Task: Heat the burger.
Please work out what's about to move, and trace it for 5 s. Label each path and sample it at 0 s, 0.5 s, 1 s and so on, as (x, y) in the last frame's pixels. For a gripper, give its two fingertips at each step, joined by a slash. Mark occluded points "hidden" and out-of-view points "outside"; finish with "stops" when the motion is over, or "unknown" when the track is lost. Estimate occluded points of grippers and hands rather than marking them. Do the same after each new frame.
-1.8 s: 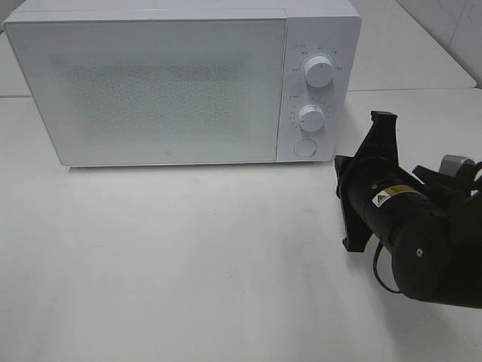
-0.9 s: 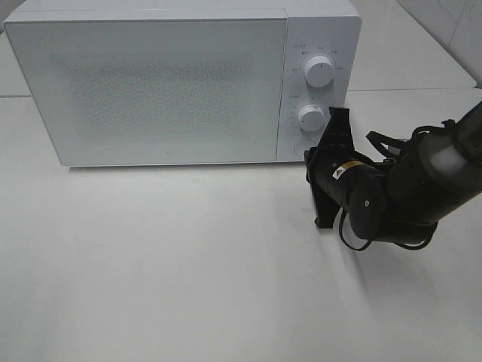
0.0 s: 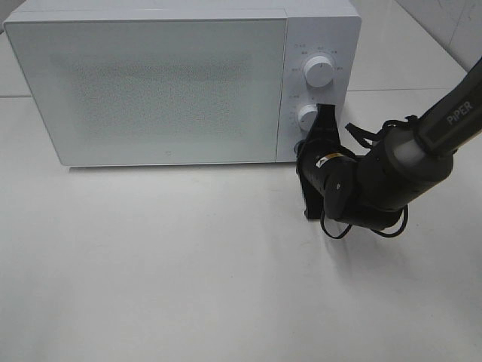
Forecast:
white microwave door: (153, 91) (150, 106) (120, 147) (96, 170) (92, 173) stops
right gripper: (303, 146)/(303, 151) (302, 145)/(302, 150) (302, 145)/(302, 150) (301, 141)/(301, 147) (293, 146)/(294, 152) (291, 161)/(293, 167) (289, 190)/(285, 196) (309, 220)/(303, 220) (343, 225)/(334, 222) (371, 213)/(356, 216) (378, 206)/(355, 216)

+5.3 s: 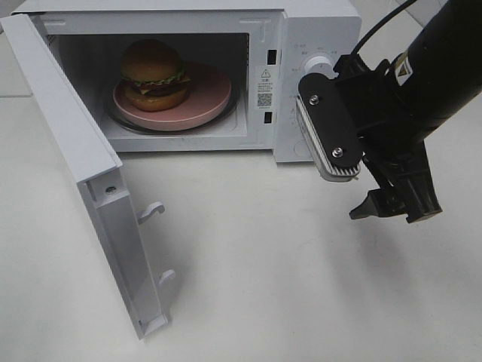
pink plate: (172, 97) (172, 97) (172, 97) (172, 97) (172, 97) (172, 97) (175, 95) (178, 96) (182, 100) (182, 109) (181, 121)
burger: (154, 75) (154, 75) (154, 75) (154, 75) (154, 75) (154, 75) (156, 74) (164, 73) (175, 73) (171, 83) (163, 94)
right gripper: (378, 204)/(351, 216) (340, 167)/(317, 180) (273, 141)/(257, 156) (239, 129)/(225, 146) (214, 119)/(203, 139) (198, 113)/(191, 132) (194, 113)/(191, 127) (195, 117)/(194, 126) (198, 120)/(197, 128) (208, 127)/(206, 135) (219, 136)/(216, 143)

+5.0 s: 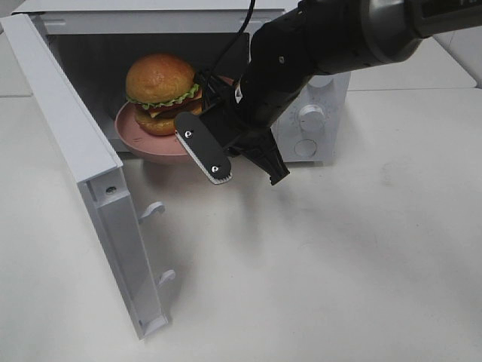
pink plate: (181, 121) (208, 135) (236, 150) (268, 166) (320, 183) (372, 201) (448, 186) (473, 173) hidden hidden hidden
burger: (163, 94) (192, 105) (220, 116) (253, 127) (303, 140) (353, 152) (441, 139) hidden hidden hidden hidden
right gripper: (219, 136)/(216, 143) (255, 151)/(251, 160) (291, 166)/(287, 177) (332, 183)/(326, 195) (390, 202)/(384, 215) (448, 222)/(441, 235) outside outside outside outside outside

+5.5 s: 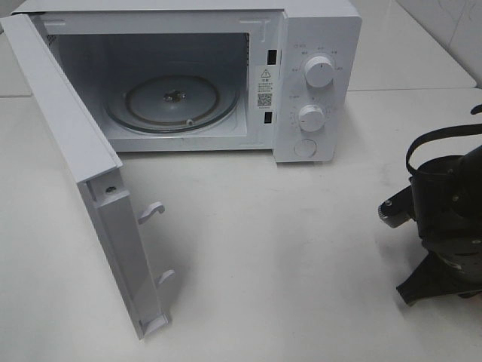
pink plate: hidden hidden (474, 261) (473, 250) stops
right gripper: (471, 279)/(467, 288) (447, 273)/(438, 281) (437, 263)/(425, 275) (476, 245)/(468, 271) outside outside outside outside outside outside outside

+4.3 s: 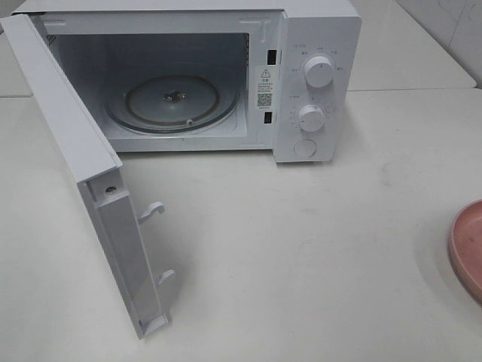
white microwave door: (92, 173) (92, 173) (92, 173) (92, 173) (92, 173) (92, 173) (96, 170) (134, 137) (149, 110) (152, 96) (153, 92)
left gripper: outside outside outside outside outside outside (44, 122)/(47, 130) (86, 111)/(90, 119) (137, 98)/(141, 105) (179, 77)/(184, 83) (205, 87)/(211, 91)

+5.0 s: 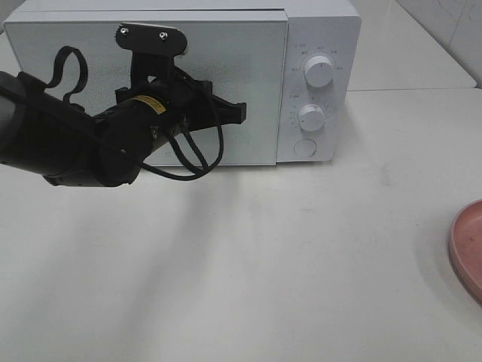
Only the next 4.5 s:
left gripper: (206, 84)/(211, 88) (203, 122)/(211, 126) (200, 160)/(211, 164) (197, 198)/(211, 202) outside outside outside outside outside outside

